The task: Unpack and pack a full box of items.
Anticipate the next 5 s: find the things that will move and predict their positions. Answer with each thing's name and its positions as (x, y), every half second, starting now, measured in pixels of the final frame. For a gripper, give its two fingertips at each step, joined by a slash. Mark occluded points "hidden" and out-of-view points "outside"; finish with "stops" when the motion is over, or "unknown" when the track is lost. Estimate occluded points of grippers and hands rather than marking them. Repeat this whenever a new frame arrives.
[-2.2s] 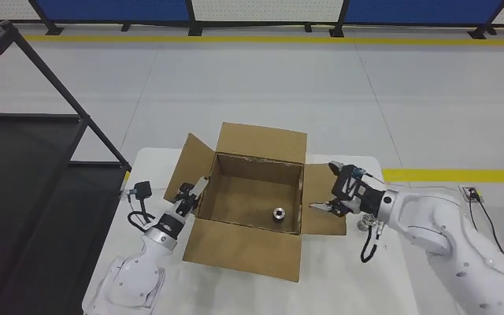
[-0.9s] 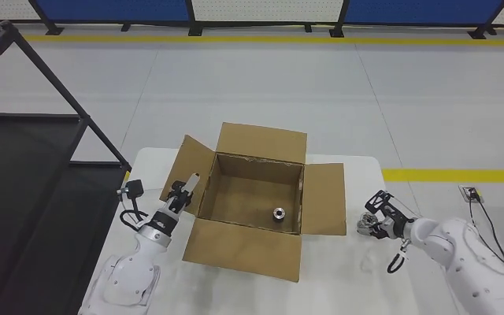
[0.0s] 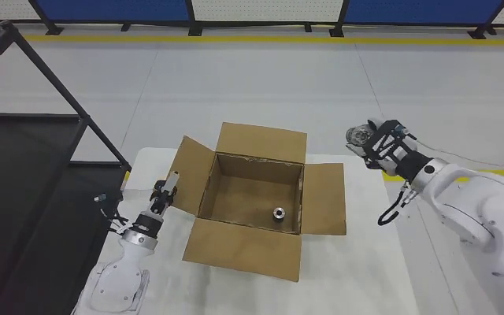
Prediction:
silver metal cylinder: (359, 135) (282, 173) (251, 195) (250, 207) (250, 220) (246, 219) (244, 219) (243, 218) stops
left gripper: (176, 172)/(167, 183) (139, 178)/(143, 191) (128, 180)/(135, 194) (133, 180)/(139, 194) (138, 180)/(143, 194) (167, 184)/(161, 192) (179, 185)/(169, 191) (186, 185)/(176, 192) (193, 186)/(182, 192) (200, 186)/(188, 192) (208, 187)/(194, 192)
right gripper: (346, 145)/(369, 120) (274, 180)/(283, 162) (246, 197)/(249, 179) (246, 201)/(248, 180) (246, 205)/(248, 181) (248, 184)/(254, 160) (259, 184)/(265, 160) (271, 189)/(276, 166) (284, 194)/(288, 171) (296, 200)/(300, 177) (308, 205)/(312, 182)

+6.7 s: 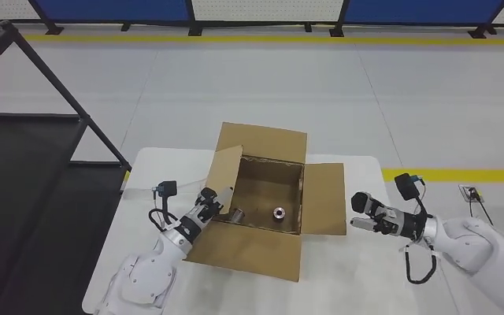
left gripper: (232, 188)/(215, 192) (229, 187)/(212, 192) (225, 186)/(210, 192) (221, 185)/(207, 192) (222, 186)/(208, 193) (234, 189)/(217, 196) (239, 190)/(221, 197) (231, 186)/(215, 193) (183, 197)/(180, 208) (184, 219)/(181, 231) (178, 232)/(177, 245)
right gripper: (351, 222)/(353, 202) (327, 214)/(328, 195) (302, 205)/(303, 189) (278, 196)/(277, 183) (271, 195)/(272, 183) (250, 199)/(265, 186) (248, 204)/(263, 188) (256, 188)/(271, 177) (278, 142)/(293, 149) (286, 135)/(300, 144) (292, 132)/(305, 142)

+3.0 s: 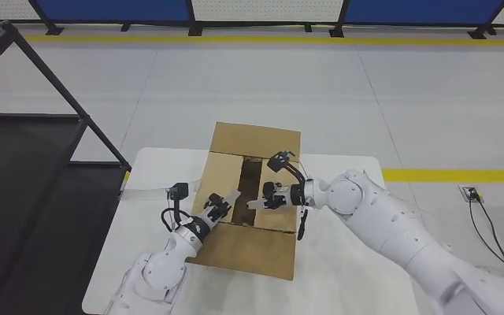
brown cardboard box: (246, 202) (246, 202) (246, 202) (246, 202) (246, 202) (246, 203) (246, 207) (246, 211) (245, 219) (242, 228) (238, 228)
clear tape strip: (160, 193) (160, 193) (160, 193) (160, 193) (160, 193) (160, 194) (159, 196) (158, 199) (157, 204) (154, 210) (153, 209)
left gripper: (239, 191)/(221, 197) (235, 185)/(217, 192) (183, 196)/(180, 206) (184, 217)/(181, 229) (179, 232)/(177, 245) (174, 239)/(174, 251) (184, 251)/(183, 262) (194, 262)/(192, 272) (199, 278)/(196, 288) (194, 288)/(191, 298) (183, 280)/(185, 295)
right gripper: (247, 205)/(263, 189) (254, 191)/(269, 179) (277, 143)/(292, 150) (286, 136)/(299, 145) (292, 132)/(305, 142) (294, 134)/(307, 143) (293, 137)/(305, 146) (292, 140)/(304, 148) (292, 146)/(304, 153) (293, 151)/(305, 159) (292, 152)/(304, 160)

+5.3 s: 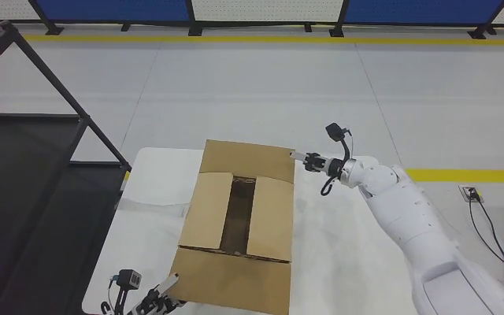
brown cardboard box: (238, 228) (238, 227) (239, 207) (239, 212) (239, 217) (238, 218) stops
left gripper: (177, 275)/(186, 298) (169, 272)/(190, 295) (171, 250)/(187, 258) (194, 230)/(200, 239) (213, 220)/(213, 233) (218, 212)/(217, 227) (225, 196)/(222, 215) (224, 195)/(220, 214) (217, 187)/(217, 206) (195, 182)/(201, 203) (155, 185)/(170, 208)
right gripper: (291, 154)/(302, 161) (283, 162)/(295, 170) (286, 158)/(296, 156) (280, 158)/(289, 152) (274, 162)/(283, 157) (267, 161)/(279, 167) (257, 161)/(272, 186) (252, 170)/(266, 200) (253, 182)/(266, 211) (254, 192)/(267, 218) (254, 198)/(269, 218)

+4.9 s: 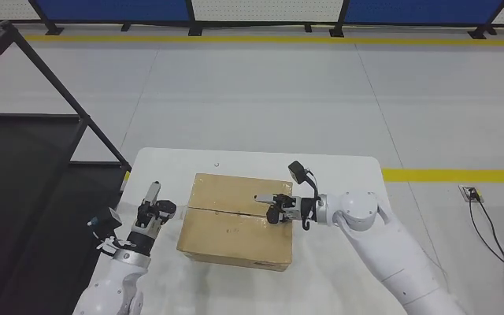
clear tape strip: (152, 210) (152, 210) (152, 210) (151, 208) (131, 191) (133, 182) (147, 176) (168, 173) (191, 178) (201, 180) (219, 178)
left gripper: (157, 182)/(172, 205) (146, 196)/(163, 221) (155, 198)/(170, 224) (146, 178)/(165, 202) (111, 174)/(144, 190) (108, 166)/(140, 182) (124, 161)/(150, 176) (153, 160)/(170, 171) (187, 162)/(191, 173) (164, 153)/(190, 166) (177, 148)/(209, 162)

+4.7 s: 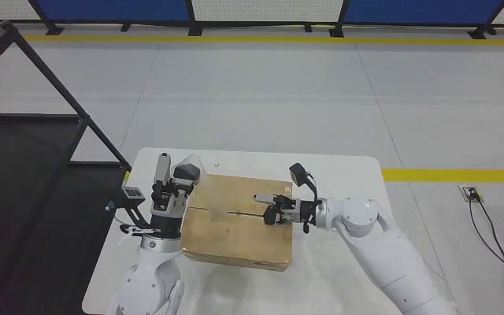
clear tape strip: (201, 180) (232, 176) (236, 174) (241, 171) (247, 170) (253, 170) (258, 171) (261, 170) (261, 157) (251, 176) (242, 196)
left gripper: (165, 154)/(191, 167) (185, 144)/(220, 159) (189, 140)/(225, 155) (192, 135)/(230, 151) (201, 128)/(237, 147) (206, 127)/(242, 145) (210, 125)/(247, 144) (211, 122)/(248, 142) (203, 129)/(238, 149) (165, 154)/(209, 169) (127, 180)/(180, 190)
right gripper: (254, 197)/(266, 219) (258, 199)/(257, 217) (260, 197)/(259, 211) (262, 195)/(261, 205) (267, 196)/(265, 202) (267, 204)/(266, 200) (268, 212)/(267, 198) (263, 202)/(265, 195) (271, 185)/(274, 181) (264, 179)/(267, 174) (253, 174)/(257, 169)

